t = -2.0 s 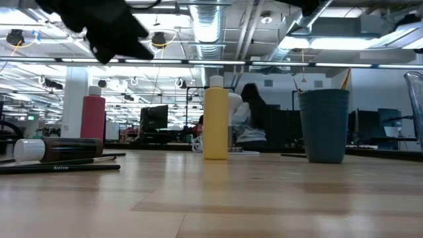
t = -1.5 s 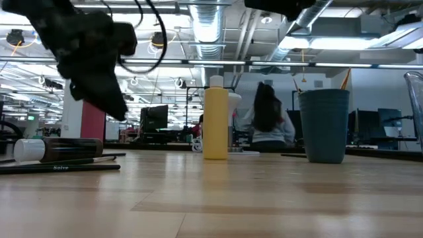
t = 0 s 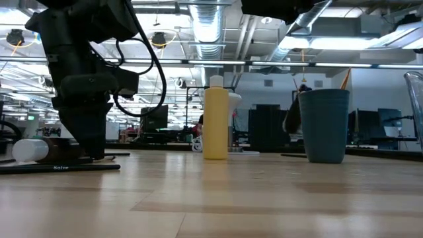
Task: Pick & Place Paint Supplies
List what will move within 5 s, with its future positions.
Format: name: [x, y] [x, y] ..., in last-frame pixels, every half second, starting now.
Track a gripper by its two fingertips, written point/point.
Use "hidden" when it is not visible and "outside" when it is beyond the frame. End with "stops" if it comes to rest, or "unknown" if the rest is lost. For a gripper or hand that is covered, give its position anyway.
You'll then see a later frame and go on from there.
black paintbrush with silver ferrule: [61, 163] [61, 162] [61, 161] [78, 150] [115, 123] [137, 99] [138, 78] [142, 67] [146, 64] [146, 61] [147, 58]
brown paint bottle with white cap: [53, 150] [47, 149] [41, 149] [37, 148] stops
robot's left gripper: [98, 162]/[101, 163] [96, 162]/[98, 163] [98, 163]/[98, 163] [131, 150]/[131, 150] [157, 124]/[157, 124] [177, 53]/[177, 53] [177, 43]/[177, 43] [180, 37]/[180, 37] [182, 33]/[182, 33] [183, 32]/[183, 32] [184, 27]/[184, 27]
robot's right gripper: [242, 3]/[242, 10] [242, 3]/[242, 10] [243, 14]/[241, 21] [221, 64]/[218, 68] [211, 78]/[207, 82] [206, 52]/[202, 59] [194, 20]/[189, 32] [189, 16]/[186, 30] [188, 17]/[185, 29] [187, 21]/[186, 26] [190, 38]/[190, 38]

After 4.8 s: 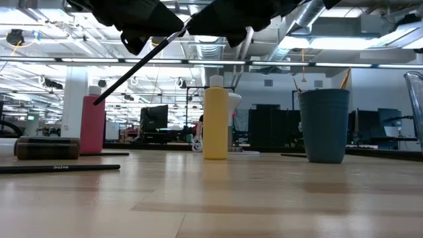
robot's right gripper: [189, 29]/[188, 31] [191, 40]/[191, 40] [193, 34]/[191, 44] [189, 20]/[186, 35] [188, 22]/[186, 27] [185, 17]/[184, 22] [185, 20]/[185, 21] [186, 17]/[185, 23] [189, 16]/[186, 29] [190, 21]/[188, 32] [190, 24]/[188, 31]

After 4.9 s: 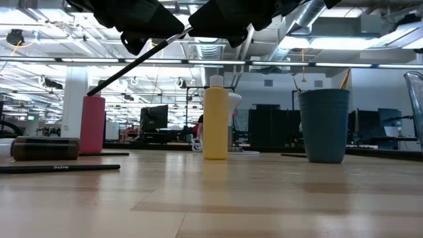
black paintbrush with silver ferrule: [143, 59] [142, 59] [142, 58] [142, 59] [144, 60] [148, 65] [151, 68] stops
robot's left gripper: [184, 33]/[184, 33] [183, 33]/[183, 33] [183, 34]/[183, 34] [183, 33]/[183, 33] [183, 33]/[183, 33] [182, 37]/[182, 37] [182, 38]/[182, 38] [179, 45]/[179, 45] [180, 42]/[180, 42] stops

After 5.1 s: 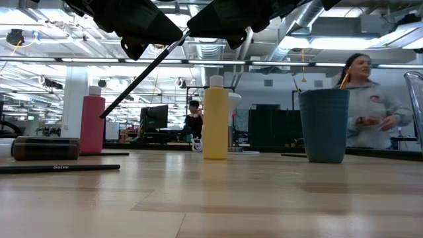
black paintbrush with silver ferrule: [149, 70] [150, 70] [151, 69] [149, 68] [151, 68] [196, 46] [241, 49] [287, 52] [315, 53] [310, 40] [314, 45]
robot's left gripper: [183, 41]/[183, 41] [183, 41]/[183, 41] [184, 39]/[184, 39] [184, 38]/[184, 38] [182, 36]/[182, 35] outside outside outside outside outside outside
robot's right gripper: [188, 28]/[188, 32] [187, 25]/[186, 29] [187, 25]/[186, 29] [187, 29]/[187, 30] [188, 33]/[188, 34] [219, 10]/[219, 10] outside [317, 10]/[317, 10] [315, 9]/[315, 9] outside [310, 9]/[310, 9]

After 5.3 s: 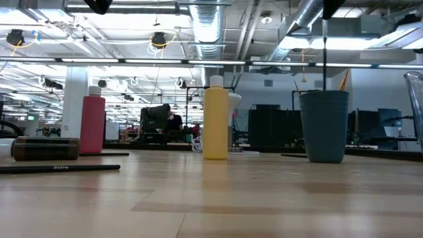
black paintbrush with silver ferrule: [325, 65] [341, 86] [336, 89] [336, 98] [338, 110] [339, 119] stops
blue cup: [324, 126] [329, 126] [332, 126] stops
robot's left gripper: outside outside outside outside outside outside [98, 18]/outside [34, 61]/[5, 42] [37, 135]/[10, 131] [43, 150]/[20, 150] [49, 143]/[27, 146]
robot's right gripper: [323, 21]/[323, 21] [337, 46]/[337, 46] [330, 49]/[330, 49] [327, 48]/[330, 51] [318, 39]/[321, 45] outside [197, 56]/[197, 58] [121, 8]/[121, 24] [132, 45]/[134, 57] [148, 71]/[148, 79] [146, 65]/[146, 75]

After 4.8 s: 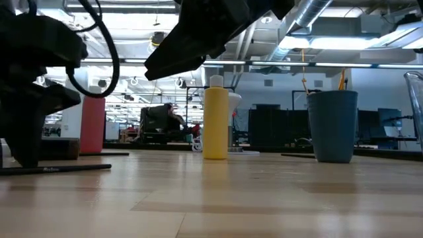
black Solve paintbrush: [46, 170] [49, 171] [50, 171] [50, 171] [50, 171] [50, 171] [45, 171] [55, 170] [73, 167] [91, 164] [116, 165]
robot's left gripper: [23, 168]/outside [49, 116]/[28, 113] [41, 152]/[15, 155] [44, 161]/[22, 169] [25, 109]/outside [11, 157]/outside [11, 162]/outside [7, 177]/outside [55, 166]/[38, 172] [97, 161]/[91, 166] [117, 162]/[116, 165]
robot's right gripper: [147, 67]/[147, 76] [147, 66]/[147, 76] [149, 69]/[149, 78] [148, 68]/[148, 78] [150, 71]/[150, 80] [150, 71]/[150, 80] [150, 71]/[150, 80] [150, 70]/[150, 80] [149, 69]/[152, 82] [160, 82]/[166, 97] [170, 124]/[173, 129]

